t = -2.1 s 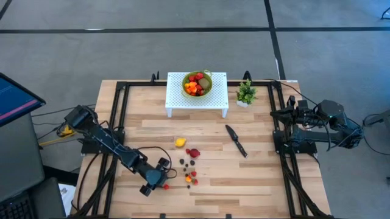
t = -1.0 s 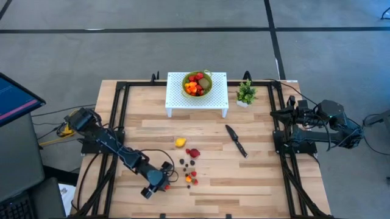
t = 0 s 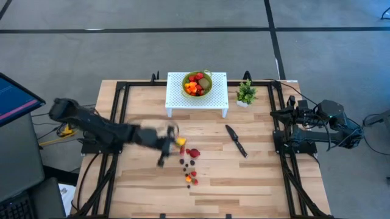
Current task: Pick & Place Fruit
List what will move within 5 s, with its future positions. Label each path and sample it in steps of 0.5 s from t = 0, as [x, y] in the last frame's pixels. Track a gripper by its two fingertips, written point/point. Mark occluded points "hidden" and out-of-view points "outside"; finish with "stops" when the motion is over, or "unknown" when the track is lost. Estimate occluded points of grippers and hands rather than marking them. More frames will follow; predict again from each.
red strawberry: [182, 150] [186, 97] [191, 81] [195, 80] stops
robot's left gripper: [185, 149]/[183, 154] [184, 89]/[186, 93] [193, 78]/[195, 82] [194, 77]/[196, 84] [181, 88]/[182, 97] [172, 99]/[172, 108] [171, 105]/[169, 114] [182, 122]/[180, 132] [192, 121]/[190, 131] [190, 143]/[186, 152] [193, 141]/[190, 150]

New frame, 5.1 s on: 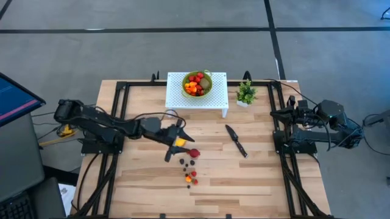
yellow lemon: [180, 142] [180, 142] [180, 142] [180, 142] [180, 141] [180, 141] [180, 141] [181, 136] [182, 113] [183, 90] [164, 109]
robot's left gripper: [194, 143]/[192, 152] [194, 132]/[194, 141] [186, 126]/[190, 136] [179, 133]/[185, 141] [178, 137]/[183, 145] [180, 136]/[184, 146] [180, 137]/[183, 143] [180, 137]/[183, 143] [183, 133]/[186, 139] [184, 91]/[188, 97] [191, 67]/[195, 72]

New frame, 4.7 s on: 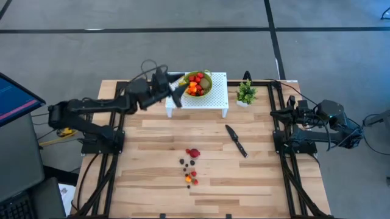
yellow lemon: [183, 81] [152, 127] [120, 174] [127, 207] [133, 215] [133, 211] [133, 208] [133, 206] [133, 204] [132, 206] [132, 209]
robot's left gripper: [185, 74]/[191, 81] [193, 76]/[195, 80] [169, 96]/[170, 101] [145, 103]/[145, 108] [154, 129]/[153, 134] [158, 132]/[157, 138] [169, 144]/[164, 156] [178, 159]/[170, 168] [184, 154]/[177, 163] [186, 158]/[179, 166] [184, 160]/[180, 164]

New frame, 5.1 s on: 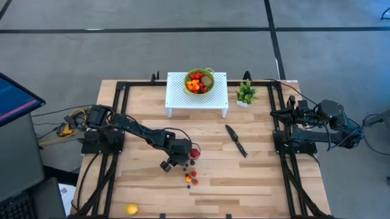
dark blackberry: [182, 161] [184, 159] [189, 147] [203, 102] [200, 73] [197, 75] [199, 78] [200, 81] stops
robot's left gripper: [184, 160]/[181, 164] [184, 160]/[181, 164] [195, 148]/[192, 152] [204, 95]/[205, 101] [200, 69]/[202, 73] [197, 73]/[198, 77] [197, 76]/[199, 81] [197, 76]/[199, 84] [197, 105]/[197, 114] [199, 139]/[196, 147] [195, 150]/[191, 157]

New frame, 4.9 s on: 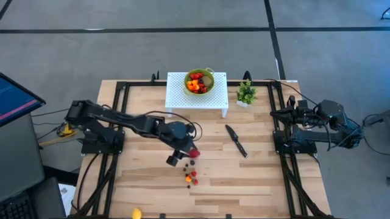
red raspberry: hidden hidden hidden [188, 151] [188, 151] [193, 139] [199, 87] [194, 76] stops
robot's left gripper: [196, 150]/[192, 157] [190, 149]/[187, 156] [189, 148]/[187, 154] [190, 150]/[188, 154] [189, 151]/[188, 154] [195, 137]/[193, 141] [199, 86]/[200, 91] [194, 73]/[196, 76] [193, 78]/[195, 81] stops

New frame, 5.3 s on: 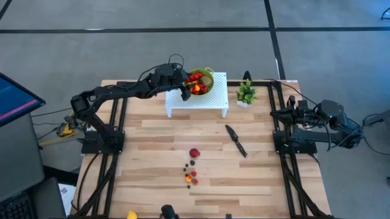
robot's left gripper: [193, 76]/[197, 84] [186, 67]/[190, 76] [187, 123]/[184, 133] [183, 153]/[178, 163] [184, 166]/[179, 174] [187, 167]/[182, 174] [188, 168]/[184, 173] [187, 169]/[183, 174] [187, 167]/[184, 172] [188, 164]/[185, 168] [187, 162]/[184, 166]

